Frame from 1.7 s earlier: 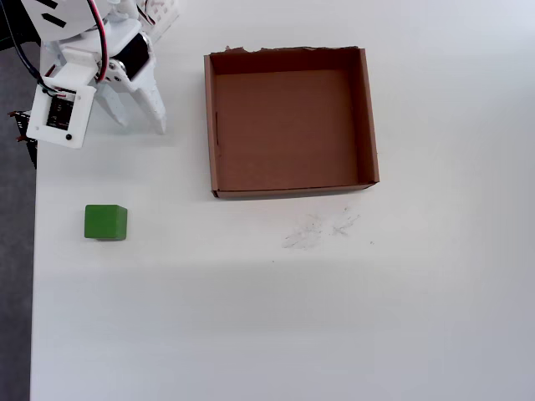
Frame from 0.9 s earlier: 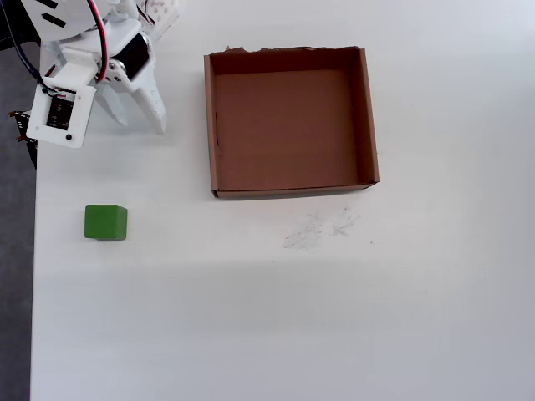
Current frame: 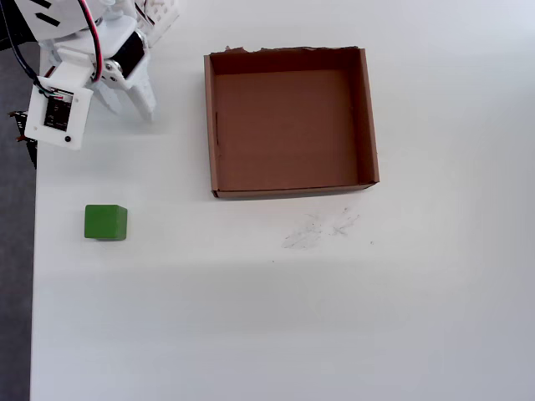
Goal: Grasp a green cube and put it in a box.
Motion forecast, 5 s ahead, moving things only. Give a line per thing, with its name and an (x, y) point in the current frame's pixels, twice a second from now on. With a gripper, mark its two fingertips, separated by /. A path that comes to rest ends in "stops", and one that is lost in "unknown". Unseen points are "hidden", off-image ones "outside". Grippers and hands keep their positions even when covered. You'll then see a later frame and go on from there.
green cube: (105, 222) (105, 222) (105, 222) (105, 222) (105, 222) (108, 223) hidden hidden (235, 160) hidden hidden
gripper: (119, 115)/(128, 117) (92, 149)/(116, 151) (69, 213)/(98, 212) (85, 238)/(114, 237) (95, 247)/(117, 245) (101, 248)/(111, 247) (101, 237)/(111, 236) (158, 219)/(169, 219) (241, 141)/(252, 140) (233, 112)/(243, 109) (230, 108)/(248, 104)

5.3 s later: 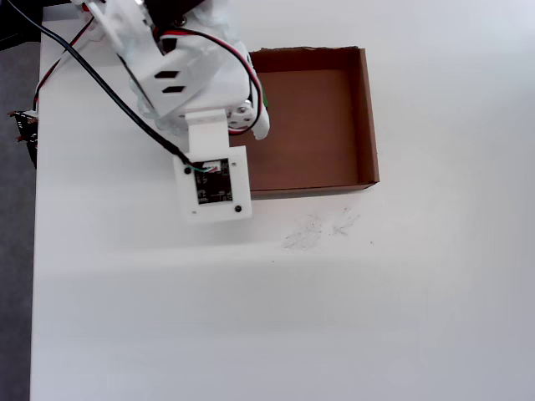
gripper: (226, 138)/(247, 135) (131, 157)/(146, 156) (122, 121)/(134, 120) (119, 120)/(130, 119) (118, 119)/(131, 118) stops

